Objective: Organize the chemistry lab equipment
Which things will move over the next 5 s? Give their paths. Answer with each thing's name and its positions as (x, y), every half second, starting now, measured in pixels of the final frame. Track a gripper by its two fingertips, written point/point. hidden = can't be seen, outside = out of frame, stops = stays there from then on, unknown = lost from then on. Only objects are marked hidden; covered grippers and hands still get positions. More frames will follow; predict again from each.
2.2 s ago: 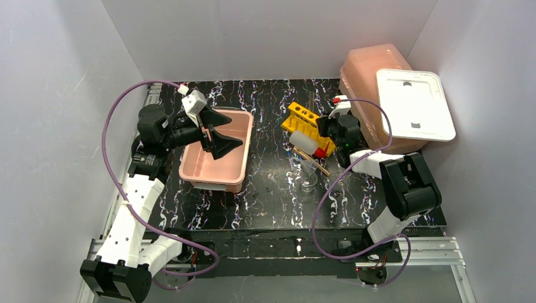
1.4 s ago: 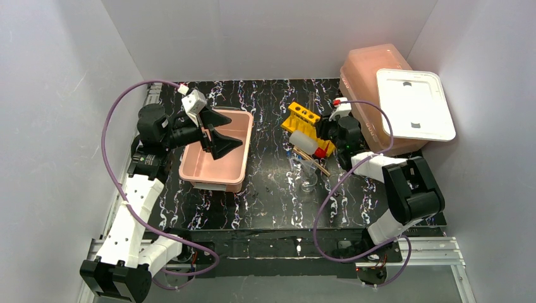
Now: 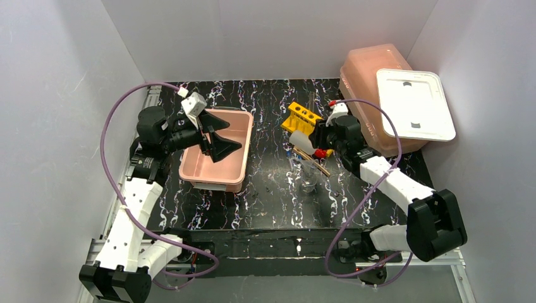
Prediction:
wash bottle with red cap: (307, 144) (307, 144) (307, 144) (306, 145) (304, 145) (285, 137) (261, 126) (236, 115) (224, 128) (224, 136) (225, 149)
robot's left gripper: (230, 124)/(241, 145) (229, 133)/(240, 153) (228, 135)/(239, 155) (228, 133)/(239, 154) (227, 132)/(239, 152) (226, 132)/(238, 153) (223, 130)/(236, 150) (209, 127)/(228, 145) (208, 131)/(226, 151) (210, 133)/(227, 154) (211, 136)/(228, 156)
robot's right gripper: (310, 135)/(320, 134) (317, 153)/(330, 153) (324, 147)/(335, 149) (324, 149)/(331, 151) (324, 149)/(326, 150) (317, 147)/(319, 148) (299, 126)/(301, 126) (251, 108)/(253, 108) (243, 120)/(245, 119) (239, 116)/(248, 113) (291, 131)/(298, 130)

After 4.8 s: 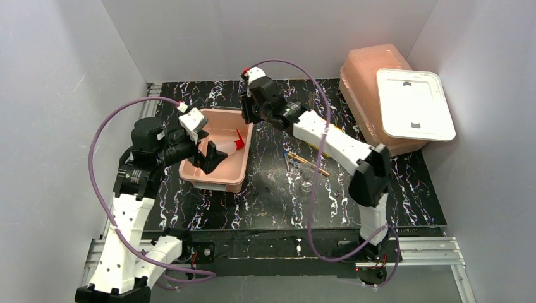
clear plastic funnel: (307, 168) (307, 168) (307, 168) (307, 168) (307, 168) (305, 167) (301, 161) (288, 136) (233, 112) (223, 129) (232, 134)
robot's right gripper: (243, 113)/(252, 111) (300, 151)/(308, 150) (308, 156)/(318, 156) (305, 157)/(315, 158) (305, 159)/(314, 160) (307, 160)/(316, 162) (305, 163)/(309, 164) (305, 154)/(305, 154) (284, 118)/(284, 118) (228, 111)/(228, 111) (229, 124)/(229, 124)

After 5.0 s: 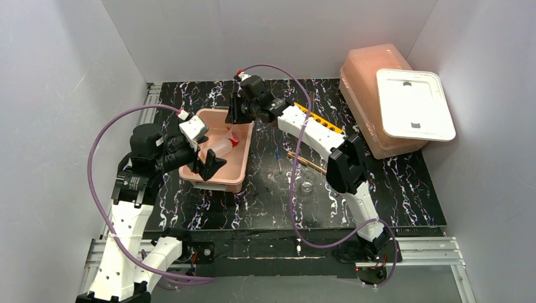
pink open bin: (217, 149) (217, 149) (217, 149) (217, 149) (218, 149) (220, 149) (221, 150) (227, 152) (231, 156) stops
wash bottle with red cap: (220, 149) (220, 149) (220, 149) (220, 149) (221, 149) (222, 149) (222, 150) (225, 152) (228, 156) stops
small glass beaker: (307, 186) (307, 186) (307, 186) (307, 186) (307, 185) (306, 183) (305, 181) (297, 164) (268, 152) (238, 161) (229, 174)
robot's left gripper: (210, 138)/(226, 160) (204, 137)/(223, 158) (194, 132)/(216, 146) (181, 131)/(204, 141) (183, 138)/(205, 148) (186, 146)/(205, 156) (193, 151)/(203, 157) (200, 161)/(208, 166) (203, 167)/(212, 174) (199, 158)/(216, 172) (193, 141)/(213, 153)
robot's right gripper: (225, 120)/(232, 120) (254, 115)/(264, 112) (305, 177)/(316, 174) (301, 179)/(312, 176) (300, 183)/(307, 181) (304, 180)/(306, 180) (307, 176)/(308, 176) (297, 156)/(299, 155) (258, 142)/(259, 141) (236, 166)/(237, 165) (227, 181)/(228, 180)

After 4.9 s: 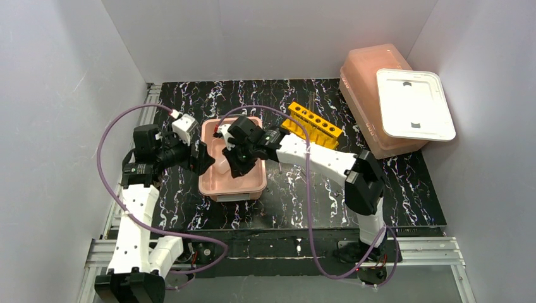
small glass beaker: (229, 173) (226, 179) (224, 183) stops
blue-capped test tube: (301, 169) hidden hidden (301, 169) (301, 169) (301, 169) (300, 170) (284, 166) (251, 159) (239, 161) (241, 173)
robot's left gripper: (196, 146)/(214, 160) (190, 136)/(212, 148) (194, 133)/(215, 146) (180, 113)/(206, 124) (177, 114)/(203, 124) (182, 121)/(207, 132) stops
robot's right gripper: (233, 176)/(234, 175) (226, 186)/(227, 185) (218, 191)/(223, 185) (218, 171)/(226, 162) (276, 134)/(284, 129) (298, 166)/(306, 164) (298, 164)/(305, 162) (300, 168)/(302, 168) (279, 147)/(280, 146) (242, 151)/(243, 151) (240, 165)/(241, 165)

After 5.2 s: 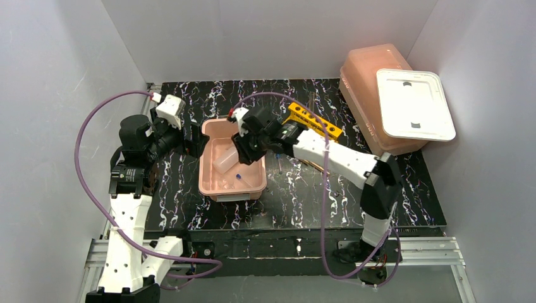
blue-capped test tube: (279, 162) (279, 162) (279, 162) (279, 162) (279, 161) (272, 149) (252, 138) (248, 156) (249, 167) (250, 173) (250, 173)
robot's right gripper: (240, 160)/(247, 154) (273, 145)/(288, 140) (275, 164)/(288, 159) (275, 163)/(284, 160) (279, 161)/(280, 161) (280, 135)/(281, 134) (249, 150)/(250, 149) (250, 151)/(259, 146) (297, 147)/(309, 144) (302, 161)/(315, 157) (301, 160)/(312, 157)

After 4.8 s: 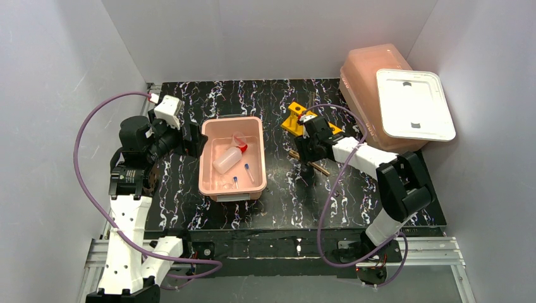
blue-capped test tube: (250, 173) (250, 173) (250, 173) (250, 173) (250, 173) (250, 173) (250, 173) (239, 175) (246, 173) stops
wooden test tube clamp: (308, 163) (308, 163) (301, 165) (283, 142) (249, 140) (246, 154) (250, 162) (253, 171) stops
robot's left gripper: (181, 127)/(206, 137) (181, 127)/(206, 137) (182, 127)/(206, 137) (183, 129)/(207, 139) (180, 132)/(205, 140) (175, 135)/(201, 142) (172, 138)/(198, 145) (182, 147)/(205, 153) (187, 143)/(210, 151) (189, 142)/(211, 150) (199, 155)/(215, 161)
robot's right gripper: (301, 159)/(314, 156) (302, 160)/(310, 158) (298, 163)/(302, 162) (276, 131)/(280, 129) (241, 144)/(245, 142) (242, 147)/(246, 145) (247, 124)/(266, 117) (321, 84)/(344, 88) (360, 107)/(384, 120) (366, 111)/(389, 123) (370, 104)/(393, 114)

